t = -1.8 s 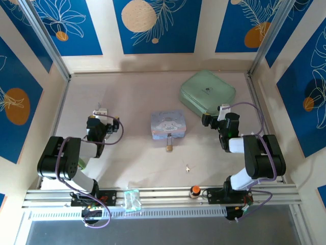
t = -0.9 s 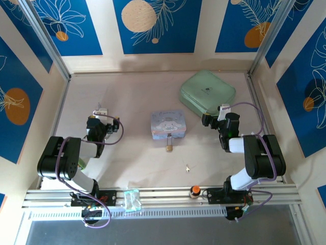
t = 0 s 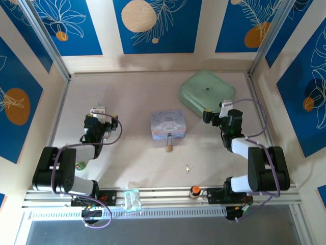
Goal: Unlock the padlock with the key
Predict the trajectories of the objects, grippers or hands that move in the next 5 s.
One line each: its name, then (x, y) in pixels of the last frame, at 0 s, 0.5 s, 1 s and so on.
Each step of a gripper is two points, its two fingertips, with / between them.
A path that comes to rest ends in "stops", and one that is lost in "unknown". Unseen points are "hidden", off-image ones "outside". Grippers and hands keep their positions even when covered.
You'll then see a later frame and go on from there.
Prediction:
robot's left gripper: (95, 115)/(113, 116) (96, 117)/(111, 111) (125, 136)/(138, 132) (142, 149)/(156, 148) (145, 148)/(159, 148) (143, 149)/(158, 148) (142, 148)/(157, 147) (146, 150)/(160, 148) (160, 156)/(170, 154) (170, 157)/(175, 155) (169, 157)/(172, 156)
robot's right gripper: (207, 111)/(224, 110) (209, 108)/(224, 112) (187, 144)/(200, 145) (184, 169)/(194, 168) (187, 169)/(193, 168) (187, 170)/(192, 170) (190, 170)/(191, 170) (186, 167)/(186, 167) (178, 166)/(178, 166) (172, 169)/(172, 169) (173, 165)/(173, 165)

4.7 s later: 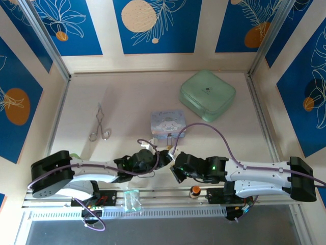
small metal key: hidden hidden hidden hidden hidden (168, 144) (167, 144) (166, 143) (166, 143) (169, 145) (175, 146)
robot's left gripper: (170, 156)/(174, 154) (171, 157)/(171, 157) (171, 158)/(173, 157) (172, 157)/(172, 157) (166, 144)/(166, 144) (167, 138)/(167, 138) (168, 137)/(168, 137) (168, 137)/(168, 137) (167, 137)/(167, 137) (158, 139)/(166, 139) (156, 146)/(171, 149)
robot's right gripper: (173, 166)/(173, 166) (174, 165)/(174, 165) (174, 163)/(174, 163) (172, 164)/(179, 160) (172, 145)/(181, 144) (169, 144)/(171, 143) (168, 144)/(169, 143) (168, 142)/(168, 142) (168, 142)/(168, 142) (172, 144)/(172, 144) (183, 145)/(183, 145)

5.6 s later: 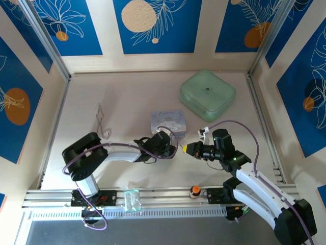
small metal key: (182, 147) (182, 150) (182, 152) (181, 153) (176, 153) (174, 152) (175, 151) stops
robot's left gripper: (162, 146)/(173, 150) (168, 144)/(174, 146) (173, 143)/(175, 143) (169, 145)/(170, 145) stops
robot's right gripper: (184, 149)/(184, 149) (185, 151)/(185, 151) (184, 153)/(184, 153) (184, 153)/(184, 153) (179, 154)/(179, 154) (176, 154)/(176, 154) (177, 153)/(177, 153) (177, 152)/(177, 152) (178, 151)/(178, 152) (178, 150)/(178, 150) (178, 149)/(178, 149)

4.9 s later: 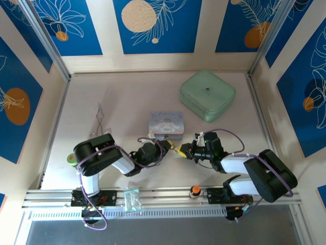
robot's left gripper: (170, 144)/(171, 143) (171, 144)/(171, 143) (171, 144)/(172, 143) (170, 144)/(171, 143) (171, 143)/(171, 142) (171, 144)/(171, 143) (169, 151)/(173, 143) (174, 148)/(178, 143) (175, 149)/(177, 147) (176, 147)/(176, 147) (171, 139)/(171, 139)
robot's right gripper: (178, 149)/(178, 149) (179, 148)/(179, 148) (179, 149)/(179, 149) (177, 149)/(177, 149) (178, 148)/(178, 148) (179, 146)/(179, 146) (183, 148)/(183, 148) (181, 149)/(181, 149) (181, 147)/(181, 147) (180, 147)/(180, 147) (181, 138)/(187, 144)

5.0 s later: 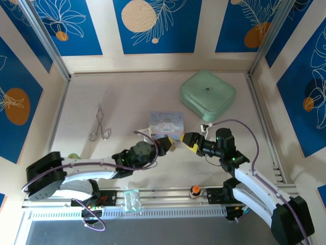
robot's left gripper: (170, 139)/(171, 139) (166, 133)/(166, 133) (164, 130)/(164, 130) (162, 128)/(162, 128) (162, 128)/(162, 128) (162, 128)/(162, 128) (163, 128)/(163, 128) (163, 128)/(163, 128) (161, 130)/(164, 128) (146, 132)/(156, 129) (152, 145)/(165, 142)
robot's right gripper: (180, 138)/(187, 144) (171, 139)/(174, 141) (169, 135)/(170, 136) (166, 132)/(166, 133) (167, 130)/(167, 131) (165, 130)/(165, 131) (166, 131)/(166, 131) (167, 131)/(168, 132) (168, 132)/(168, 132) (183, 133)/(183, 133) (189, 144)/(189, 145)

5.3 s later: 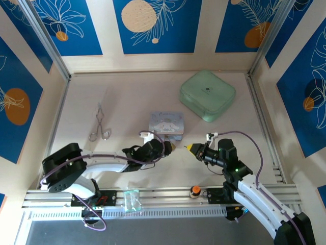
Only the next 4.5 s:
small metal key: (187, 147) (187, 147) (187, 146) (185, 149) (183, 151) (180, 153) (181, 146) stops
brass padlock: (170, 144) hidden hidden hidden hidden (170, 146) (172, 145) (175, 144) stops
robot's left gripper: (157, 148)/(169, 145) (164, 146)/(174, 144) (165, 145)/(173, 143) (170, 145)/(172, 144) (169, 146)/(170, 145) (169, 146)/(170, 145) (173, 144)/(174, 142) (176, 142)/(176, 141) stops
robot's right gripper: (188, 147)/(188, 147) (189, 147)/(189, 147) (189, 146)/(189, 146) (187, 149)/(187, 149) (185, 152)/(185, 152) (182, 152)/(182, 152) (181, 145)/(181, 145) (186, 144)/(186, 144) (185, 145)/(185, 146) (184, 147)/(184, 147)

